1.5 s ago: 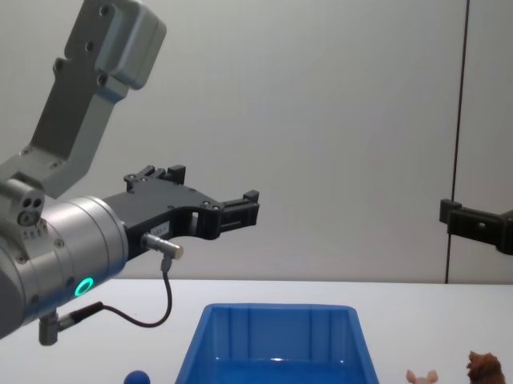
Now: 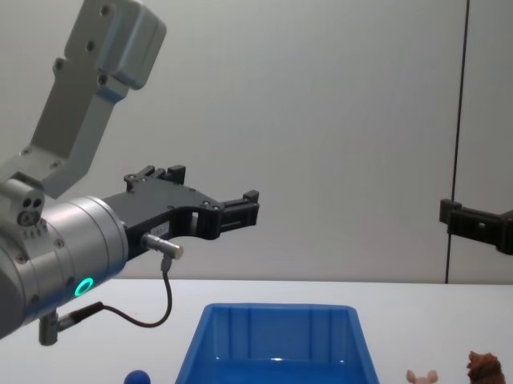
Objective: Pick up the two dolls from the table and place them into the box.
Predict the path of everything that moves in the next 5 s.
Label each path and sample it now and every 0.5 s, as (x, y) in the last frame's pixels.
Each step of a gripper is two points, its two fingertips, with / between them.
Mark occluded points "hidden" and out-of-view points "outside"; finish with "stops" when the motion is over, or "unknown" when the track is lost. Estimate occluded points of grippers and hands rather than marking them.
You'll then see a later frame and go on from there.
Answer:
brown toy lion: (486, 371) (486, 371) (486, 371) (486, 371) (486, 371) (487, 368) (489, 358) (462, 339) (391, 306) (320, 273) hidden
robot's right gripper: (446, 205)/outside (458, 234)/outside (474, 291)/outside (481, 350)/outside outside outside outside (476, 343)/(499, 339) (413, 282)/(434, 278) (313, 285)/(333, 279) (249, 311)/(296, 296)

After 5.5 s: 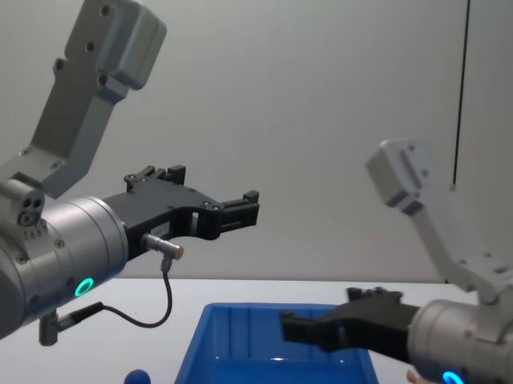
pink toy pig: (422, 379) (422, 379) (422, 379) (422, 379) (422, 379) (425, 374) (414, 316) (355, 278) (301, 367) hidden hidden
robot's right gripper: (282, 310)/(345, 291) (363, 305)/(433, 288) (393, 339)/(465, 320) outside/(465, 369) outside outside (404, 330)/(433, 323) (350, 281)/(376, 274) (273, 303)/(319, 288) (294, 311)/(358, 293) (384, 311)/(454, 297)

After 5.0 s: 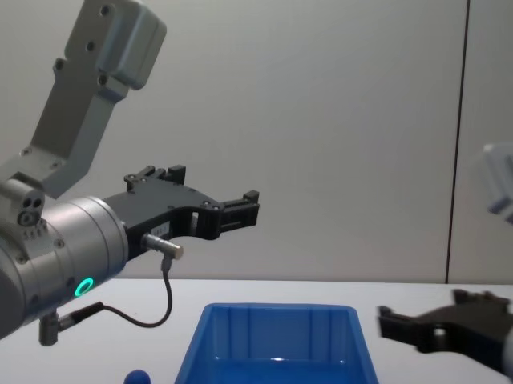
blue rounded toy: (137, 379) (137, 379) (137, 379) (137, 379) (137, 379) (137, 379) hidden hidden hidden (132, 376) (137, 338)
robot's left gripper: (179, 180)/(246, 207) (177, 182)/(244, 209) (142, 205)/(209, 227) (99, 256)/(165, 274) (84, 301)/(147, 321) (85, 328)/(146, 351) (91, 345)/(149, 369) (103, 359)/(160, 382) (111, 378)/outside (114, 382)/outside (124, 331)/(136, 334)
robot's right gripper: (384, 311)/(454, 297) (448, 315)/outside (468, 316)/outside (475, 316)/outside stops

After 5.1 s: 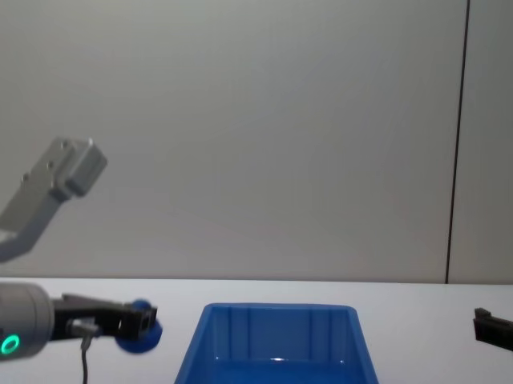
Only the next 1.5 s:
blue rounded toy: (139, 329) (181, 275) (224, 300) (242, 366)
robot's left gripper: (128, 317)/(138, 321) (169, 260)/(175, 262) (219, 237)/(241, 245) (235, 228)/(282, 245)

